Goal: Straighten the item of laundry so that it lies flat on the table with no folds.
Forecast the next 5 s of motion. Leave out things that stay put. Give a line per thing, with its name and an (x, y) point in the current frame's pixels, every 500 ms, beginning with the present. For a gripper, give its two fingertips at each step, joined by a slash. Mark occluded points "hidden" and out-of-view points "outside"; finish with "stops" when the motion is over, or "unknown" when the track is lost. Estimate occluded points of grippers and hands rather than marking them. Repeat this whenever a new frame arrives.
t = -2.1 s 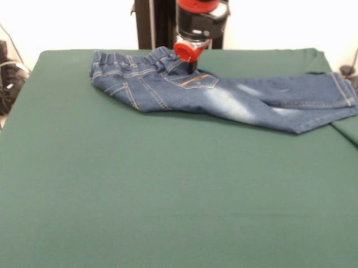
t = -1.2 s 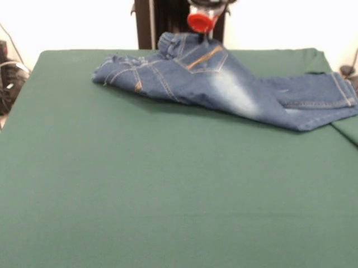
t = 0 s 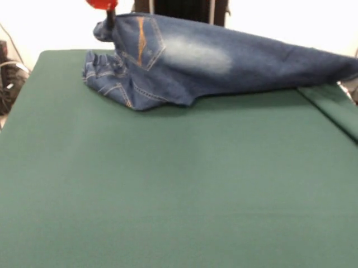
blue jeans: (193, 63) (188, 77) (185, 86) (181, 93) (179, 100) (163, 108) (143, 115) (134, 121) (133, 123) (134, 125) (133, 128)
gripper: (113, 20)/(113, 20) (95, 36)/(95, 36) (87, 58)/(87, 58) (73, 85)/(73, 85) (77, 99)/(77, 99) (68, 103)/(68, 103) (40, 103)/(40, 103) (6, 107)/(6, 107) (7, 114)/(7, 114) (16, 116)/outside (6, 117)/outside

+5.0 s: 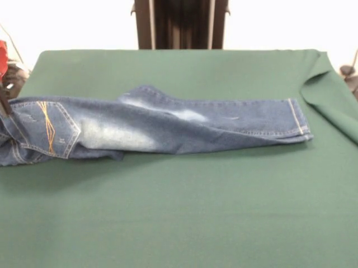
blue jeans: (134, 127) (126, 138) (123, 150) stops
gripper: (6, 117)/outside (0, 115)/outside (20, 94)/outside (47, 92)/(20, 85) (46, 94)/(29, 88) (40, 88)/(40, 88) (46, 90)/(46, 90) (50, 102)/(50, 102) (55, 114)/(55, 114) (60, 124)/(60, 124) (72, 130)/(72, 130)

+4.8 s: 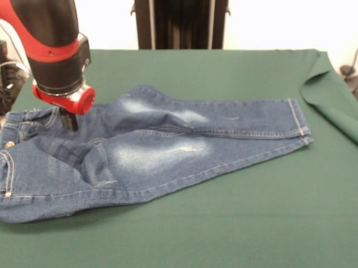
gripper: (73, 130)/(73, 130) (79, 116)/(79, 116) (90, 83)/(90, 83) (98, 76)/(98, 76) (94, 83)/(94, 83) (66, 92)/(66, 92) (41, 100)/(41, 100) (39, 109)/(39, 109) (51, 119)/(51, 119) stops

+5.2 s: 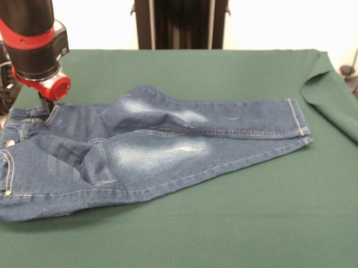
gripper: (51, 114)/(51, 114) (52, 107)/(52, 107) (48, 80)/(48, 80) (54, 51)/(54, 51) (71, 47)/(71, 47) (85, 56)/(85, 56) (123, 69)/(123, 69) (161, 74)/(161, 74) (171, 78)/(171, 78) (176, 85)/(176, 85) (199, 99)/(199, 99)

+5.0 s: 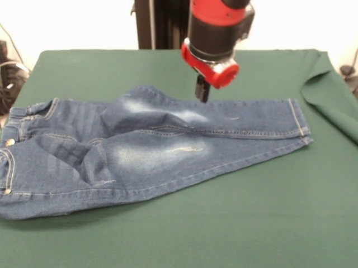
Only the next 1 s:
gripper: (199, 99)/(199, 99) (204, 114)/(204, 114) (204, 119)/(204, 119)

